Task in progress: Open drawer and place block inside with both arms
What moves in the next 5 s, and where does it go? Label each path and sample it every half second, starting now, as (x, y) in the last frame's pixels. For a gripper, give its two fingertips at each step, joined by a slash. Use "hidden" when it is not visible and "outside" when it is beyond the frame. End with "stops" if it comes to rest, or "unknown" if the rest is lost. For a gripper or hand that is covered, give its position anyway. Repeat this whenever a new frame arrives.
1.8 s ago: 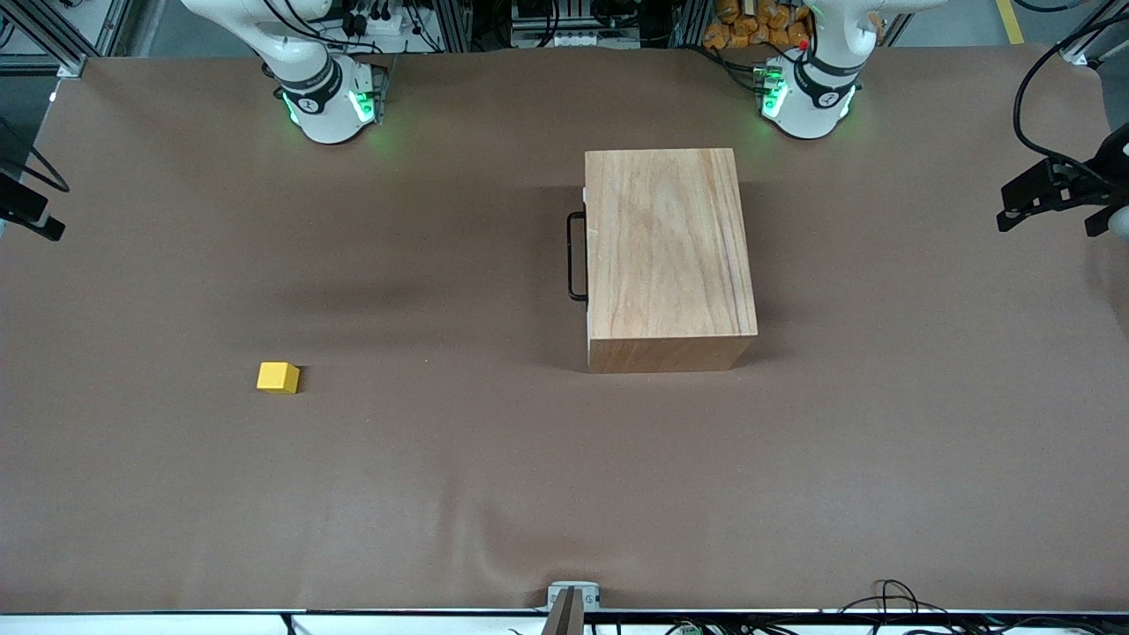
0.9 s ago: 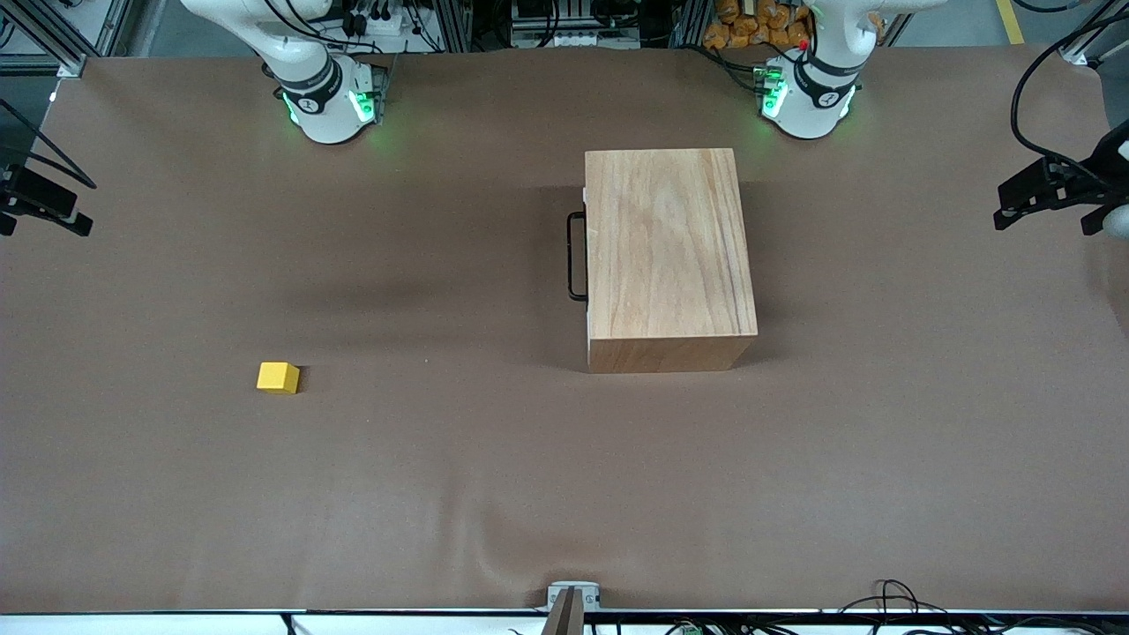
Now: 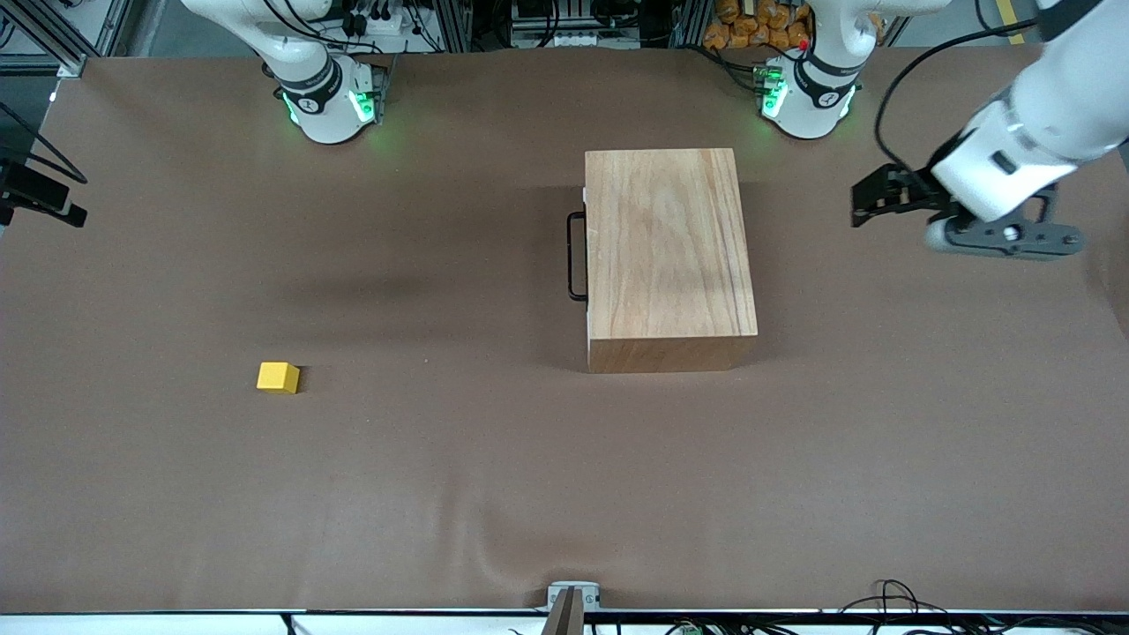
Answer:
robot's left gripper: (857, 221)/(928, 227) (738, 235)/(806, 234) (611, 243)/(675, 237) (534, 242)/(590, 231) (509, 251)/(560, 238) (510, 255)/(559, 243) (515, 252)/(564, 242) (522, 253)/(570, 245) (527, 255)/(574, 248) (524, 257)/(571, 251) (514, 260)/(562, 255)

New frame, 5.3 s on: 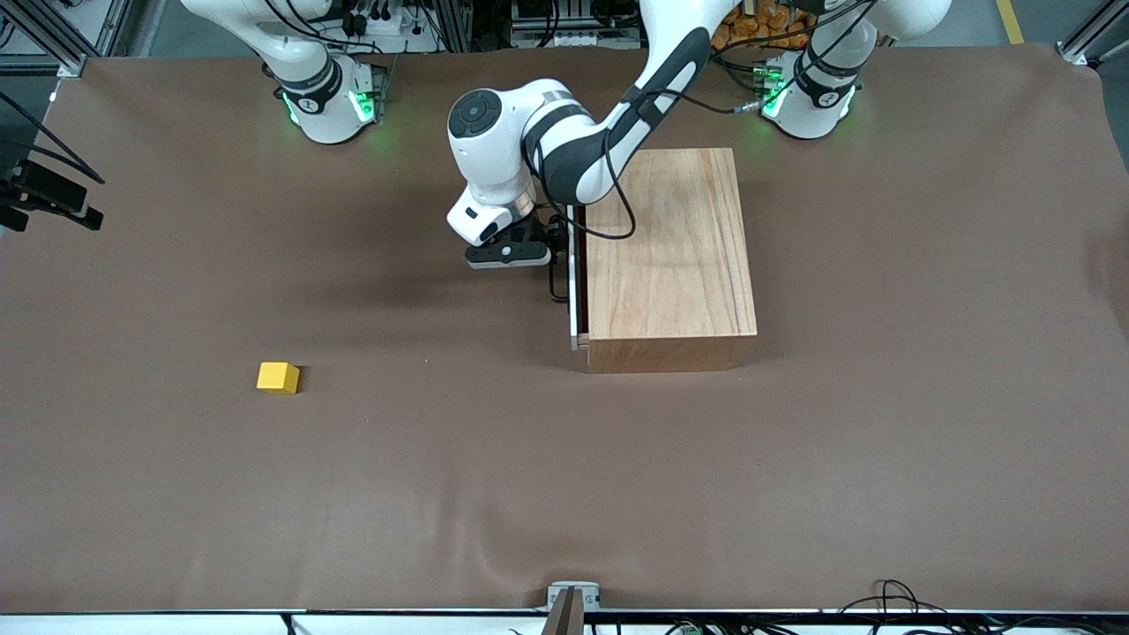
wooden drawer with black handle: (639, 258) (621, 258) (601, 258) (585, 258) stops
robot's left gripper: (503, 261)/(551, 258) (485, 261)/(534, 261) (466, 251)/(515, 255) (452, 245)/(501, 251) (435, 239)/(484, 248) (414, 221)/(465, 232) (446, 209)/(507, 214) (532, 244)/(596, 246) (646, 277)/(714, 285) (805, 292)/(875, 303) (922, 249)/(999, 250)
robot's right gripper: (28, 224)/(98, 223) (28, 224)/(98, 223) (29, 224)/(99, 222) (30, 223)/(100, 221) (30, 223)/(100, 221) (46, 238)/(112, 238) (98, 273)/(157, 274) (140, 320)/(193, 322) (208, 363)/(256, 362) (225, 379)/(271, 377) (245, 379)/(288, 377)

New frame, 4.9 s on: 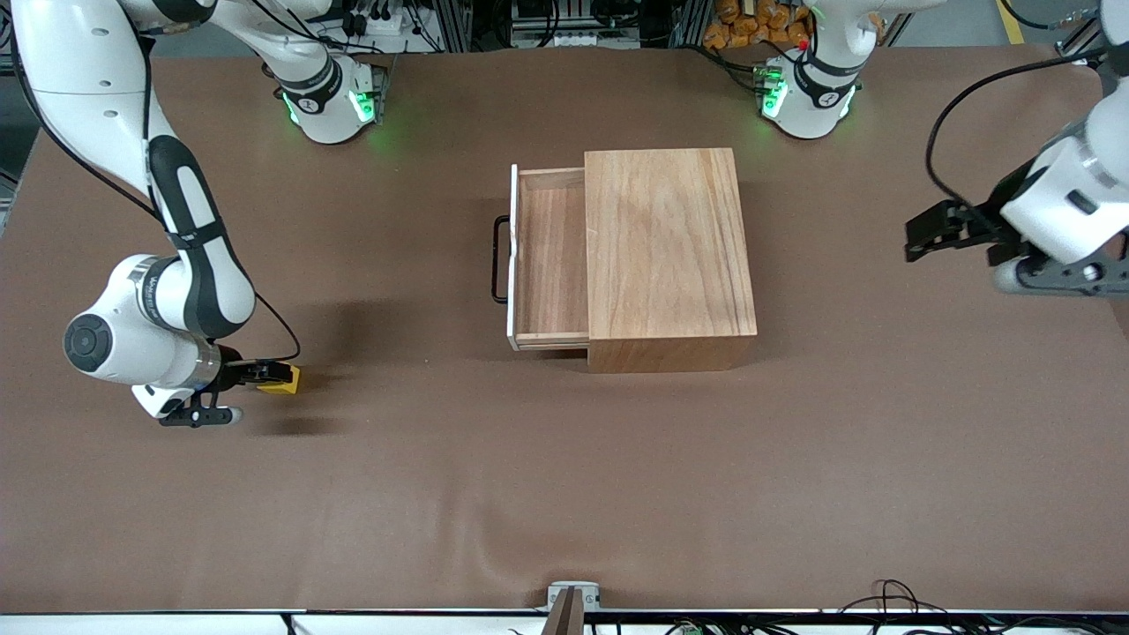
yellow block: (277, 377) (276, 377) (292, 369) (337, 346) (382, 323) (452, 297) (519, 279) (534, 279) stops
robot's left gripper: (909, 255)/(985, 258) (1013, 226)/(1093, 218) (1021, 167)/(1102, 158) (1029, 190)/(1108, 183) (1024, 191)/(1104, 186) stops
robot's right gripper: (242, 379)/(286, 377) (256, 379)/(292, 377) (261, 377)/(286, 374) (227, 350)/(255, 345) (313, 325)/(344, 316) (442, 298)/(474, 290) (522, 271)/(552, 264) (520, 265)/(568, 256) (444, 286)/(500, 281) (255, 299)/(316, 295) (119, 249)/(185, 245)

